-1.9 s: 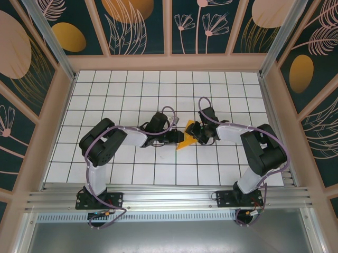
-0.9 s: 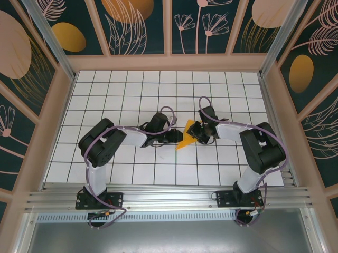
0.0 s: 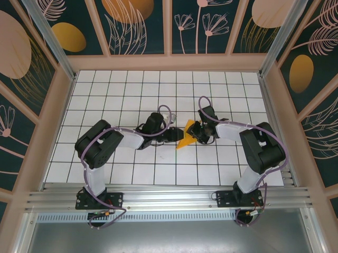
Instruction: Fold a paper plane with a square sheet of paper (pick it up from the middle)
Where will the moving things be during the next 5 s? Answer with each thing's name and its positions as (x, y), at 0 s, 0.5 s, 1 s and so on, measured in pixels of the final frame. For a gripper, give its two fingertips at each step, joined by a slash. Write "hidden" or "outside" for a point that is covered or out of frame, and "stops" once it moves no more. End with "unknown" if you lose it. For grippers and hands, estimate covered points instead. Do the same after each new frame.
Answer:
robot's left gripper: (183, 136)/(185, 135) (183, 139)/(185, 139) (182, 139)/(184, 139) (182, 139)/(184, 139) (182, 139)/(183, 139) (182, 139)/(182, 139) (182, 139)/(182, 139) (182, 139)/(182, 139) (182, 139)/(182, 139) (182, 139)/(183, 139) (177, 133)/(179, 133)
robot's right gripper: (190, 134)/(194, 138) (190, 134)/(194, 138) (190, 134)/(194, 138) (191, 135)/(194, 138) (190, 134)/(194, 137) (191, 128)/(196, 131) (188, 131)/(189, 132) (187, 136)/(188, 137) (188, 135)/(189, 136) (189, 134)/(190, 134) (185, 136)/(186, 136)

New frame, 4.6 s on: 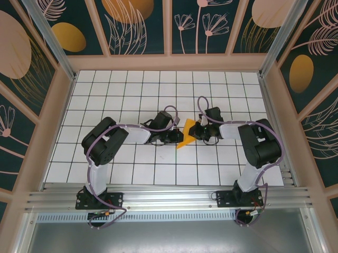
robot's right gripper: (189, 134)/(189, 134) (185, 136)/(185, 137) (183, 137)/(184, 137) (185, 133)/(186, 133) (184, 130)/(185, 131) (187, 126)/(188, 126) (192, 120)/(193, 120) (203, 114)/(207, 116) (186, 130)/(188, 131) (188, 133)/(190, 133) (194, 126)/(195, 127)

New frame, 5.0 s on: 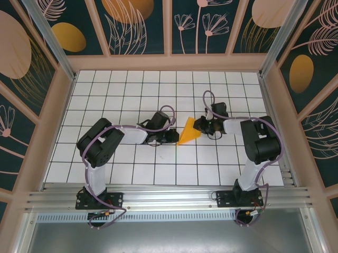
orange folded paper: (191, 131) (182, 136) (180, 139) (179, 138) stops
robot's left gripper: (177, 138)/(178, 138) (174, 129)/(176, 129) (176, 140)/(177, 140) (175, 139)/(176, 139) (175, 139)/(176, 139) (175, 139)/(176, 139) (175, 139)/(176, 139) (177, 140)/(180, 140) (174, 145)/(177, 145) (172, 147)/(174, 147) (170, 145)/(172, 145)
robot's right gripper: (194, 126)/(195, 127) (186, 132)/(188, 132) (182, 134)/(184, 135) (184, 130)/(185, 130) (189, 124)/(191, 125) (186, 123)/(187, 123) (180, 135)/(181, 135) stops

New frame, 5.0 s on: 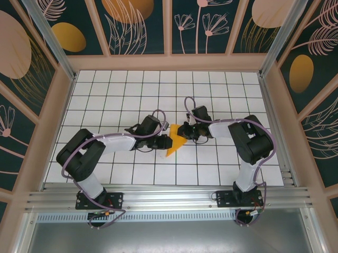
robot's left gripper: (170, 145)/(172, 145) (171, 150)/(173, 150) (170, 151)/(172, 151) (169, 152)/(170, 152) (169, 152)/(170, 152) (169, 151)/(171, 151) (172, 145)/(174, 145) (171, 149)/(173, 148) (170, 150)/(171, 150) (169, 151)/(170, 151) (168, 154)/(168, 154)
robot's right gripper: (178, 134)/(179, 134) (178, 134)/(179, 134) (177, 134)/(179, 134) (177, 134)/(178, 134) (172, 137)/(173, 137) (172, 142)/(172, 142) (173, 140)/(173, 140) stops

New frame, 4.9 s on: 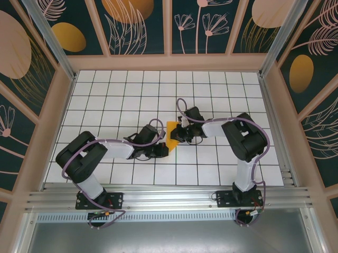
orange folded paper: (174, 135) (175, 134) (178, 132) (178, 132) (177, 132) (177, 132) (176, 131) (175, 120) (172, 112) (170, 108) (170, 109)
robot's left gripper: (168, 154)/(169, 154) (165, 155)/(167, 155) (155, 135)/(165, 133) (152, 129)/(166, 126) (163, 132)/(171, 130) (169, 130)/(171, 129) (166, 133)/(168, 132) (156, 126)/(166, 121) (161, 124)/(167, 119) (166, 119)/(167, 116) (167, 117)/(167, 116)
robot's right gripper: (171, 138)/(171, 139) (171, 138)/(172, 138) (175, 122)/(182, 125) (182, 126)/(187, 129) (177, 126)/(182, 129) (175, 126)/(179, 128) (174, 129)/(175, 130) (172, 119)/(172, 119) (169, 107)/(170, 107) stops

